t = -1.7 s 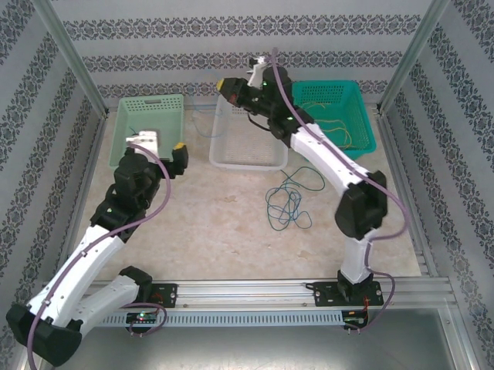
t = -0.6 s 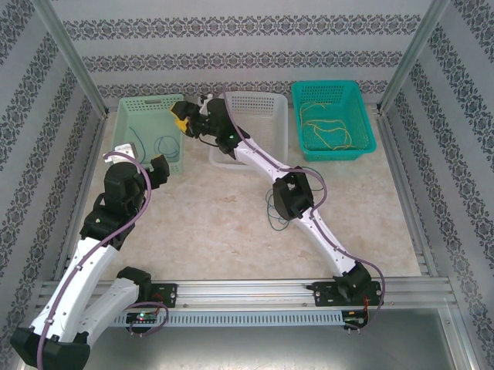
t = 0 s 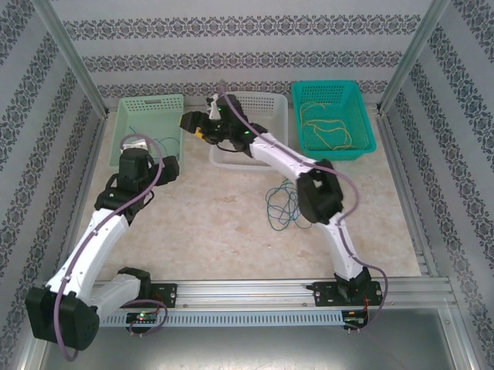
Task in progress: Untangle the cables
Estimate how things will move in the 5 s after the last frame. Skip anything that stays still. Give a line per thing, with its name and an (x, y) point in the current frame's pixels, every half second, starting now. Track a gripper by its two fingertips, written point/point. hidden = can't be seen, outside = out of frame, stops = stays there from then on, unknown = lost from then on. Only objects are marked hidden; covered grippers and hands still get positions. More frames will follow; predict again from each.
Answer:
blue cable: (286, 205) (286, 205) (286, 205) (286, 205) (286, 205) (286, 205) (286, 205) (286, 205) (283, 203) (279, 201) (275, 200)
blue cable: (293, 210) (293, 210) (293, 210) (293, 210) (293, 210) (293, 210) (293, 210) (293, 210) (291, 208) (287, 205) (284, 203)
long green cable: (281, 207) (281, 207) (281, 207) (281, 207) (281, 207) (281, 207) (281, 207) (281, 207) (276, 203) (269, 200) (261, 199)
robot's left gripper: (142, 168)/(171, 162) (211, 174)/(235, 180) (239, 177)/(261, 185) (240, 178)/(261, 186) (236, 172)/(258, 182) (238, 174)/(258, 184) (260, 203)/(273, 209) (263, 207)/(274, 210) (266, 210)/(266, 210) (256, 189)/(256, 189) (247, 190)/(247, 190)
robot's right gripper: (181, 123)/(194, 131) (286, 163)/(302, 169) (322, 191)/(335, 201) (320, 182)/(330, 188) (322, 185)/(331, 188) (313, 174)/(327, 180) (314, 177)/(329, 184) (316, 172)/(332, 180) (319, 172)/(335, 181) (312, 169)/(327, 177) (292, 162)/(304, 170)

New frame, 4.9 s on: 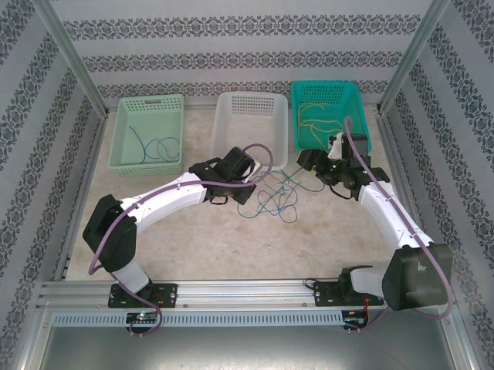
blue cable: (276, 199) (268, 203) (257, 207) (250, 204) (247, 203) (247, 204) (247, 205) (252, 206) (259, 206) stops
blue cable: (285, 203) (280, 205) (273, 208) (267, 208) (265, 208) (265, 208) (265, 208) (270, 209) (278, 208) stops
long green cable: (264, 197) (250, 208) (234, 217) (227, 214) (226, 211) (227, 211) (224, 211) (219, 206) (223, 191) (232, 177) (244, 163)
robot's left gripper: (247, 190)/(247, 190) (244, 202)/(244, 202) (218, 213)/(218, 213) (212, 203)/(212, 203) (212, 204)/(212, 204) (214, 204)/(214, 204) (216, 205)/(216, 205) (196, 201)/(196, 201) (205, 185)/(205, 185) (214, 173)/(214, 173) (222, 161)/(222, 161)
robot's right gripper: (298, 160)/(310, 169) (282, 173)/(295, 180) (283, 174)/(297, 180) (261, 183)/(275, 187) (241, 182)/(252, 188) (235, 191)/(246, 196) (235, 193)/(235, 193) (262, 195)/(262, 195) (260, 196)/(282, 200) (253, 179)/(268, 186) (243, 173)/(255, 181)

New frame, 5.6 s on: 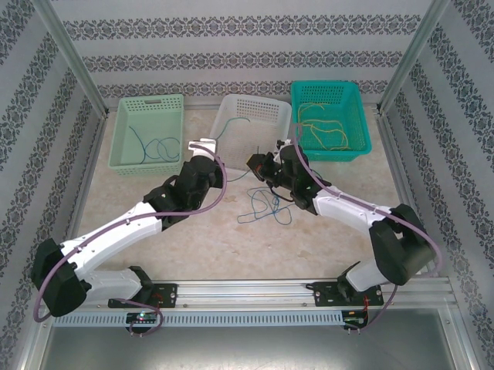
long green cable: (244, 156) (238, 146) (245, 143) (244, 135) (253, 98) (251, 141) (245, 144) (239, 147) (232, 150) stops
short green cable: (304, 180) (304, 180) (304, 180) (304, 180) (304, 180) (304, 180) (304, 180) (304, 180) (304, 180) (298, 186) (296, 190)
robot's left gripper: (214, 157)/(214, 157) (198, 140)/(198, 140) (203, 127)/(203, 127) (208, 113)/(208, 113) (234, 82)/(234, 82) (236, 133)/(236, 133) (221, 132)/(235, 135) (230, 113)/(254, 118) (221, 140)/(244, 145) (208, 138)/(232, 142) (202, 135)/(227, 139)
robot's right gripper: (247, 161)/(247, 161) (262, 154)/(262, 154) (257, 157)/(257, 157) (266, 145)/(262, 160) (295, 142)/(305, 157) (301, 178)/(319, 191) (303, 184)/(320, 197) (304, 186)/(319, 196) (308, 186)/(322, 198) (310, 186)/(319, 193) (313, 192)/(313, 192)

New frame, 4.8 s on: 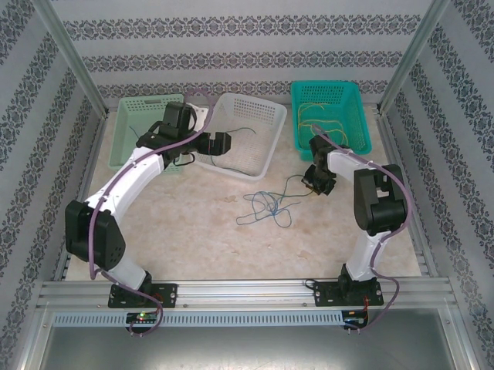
blue cable: (277, 210) (276, 220) stops
short green cable: (294, 190) (299, 190) (298, 170) (293, 156) (290, 158) (284, 152) (280, 143) (276, 133) (276, 138) (279, 136) (274, 145)
robot's left gripper: (204, 138)/(228, 142) (207, 138)/(230, 142) (240, 144)/(257, 155) (273, 160)/(282, 169) (283, 162)/(283, 162) (276, 152)/(276, 152) (276, 145)/(276, 145) (277, 140)/(277, 140) (276, 144)/(276, 144) (260, 147)/(260, 147) (239, 172)/(239, 172)
robot's right gripper: (313, 190)/(314, 191) (321, 192)/(322, 192) (321, 168)/(321, 168) (312, 150)/(312, 150) (309, 150)/(309, 150) (320, 148)/(337, 161) (294, 144)/(305, 157) (284, 144)/(292, 154) (286, 145)/(286, 145) (313, 148)/(314, 148) (317, 143)/(317, 143)

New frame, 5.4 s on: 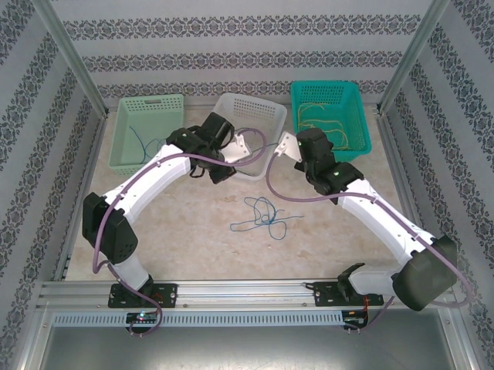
blue cable: (255, 215) (255, 215) (255, 215) (255, 215) (255, 215) (254, 212) (251, 197) (238, 177) (244, 156) (243, 159) (211, 171)
blue cable: (276, 220) (276, 220) (276, 220) (276, 220) (276, 220) (275, 219) (272, 214) (252, 208) stops
short green cable: (270, 153) (245, 123) (241, 130) stops
robot's left gripper: (229, 171)/(229, 171) (225, 130)/(225, 130) (231, 132)/(234, 132) (215, 135)/(239, 137) (210, 191)/(231, 191) (203, 190)/(226, 190) (208, 186)/(229, 187) (229, 175)/(242, 182) (235, 176)/(235, 176) (227, 153)/(227, 153) (205, 127)/(205, 127)
robot's right gripper: (308, 146)/(312, 139) (317, 134)/(348, 130) (312, 158)/(338, 160) (285, 188)/(303, 188) (258, 203)/(274, 200) (251, 208)/(256, 206) (250, 178)/(250, 178) (240, 152)/(240, 152) (268, 125)/(268, 126) (264, 118)/(274, 118) (246, 147)/(263, 148)

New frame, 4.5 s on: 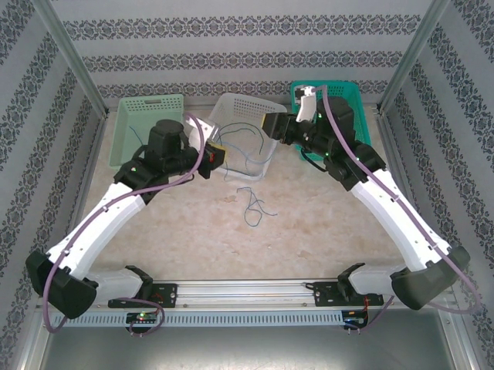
blue cable: (243, 159) (211, 171) (179, 114) (158, 129) (161, 139) (164, 145) stops
robot's left gripper: (227, 152)/(227, 152) (204, 127)/(204, 127) (155, 97)/(155, 97) (137, 95)/(137, 95) (140, 116)/(142, 116) (130, 134)/(157, 129) (160, 153)/(187, 150) (164, 159)/(189, 156) (164, 159)/(189, 156) (163, 159)/(188, 156) (166, 163)/(191, 159)
robot's right gripper: (264, 118)/(274, 119) (245, 148)/(263, 148) (246, 160)/(264, 161) (254, 161)/(271, 162) (258, 174)/(275, 174) (257, 205)/(272, 202) (265, 214)/(280, 208) (268, 213)/(274, 210) (272, 215)/(273, 215) (264, 201)/(267, 199) (269, 220)/(281, 211)

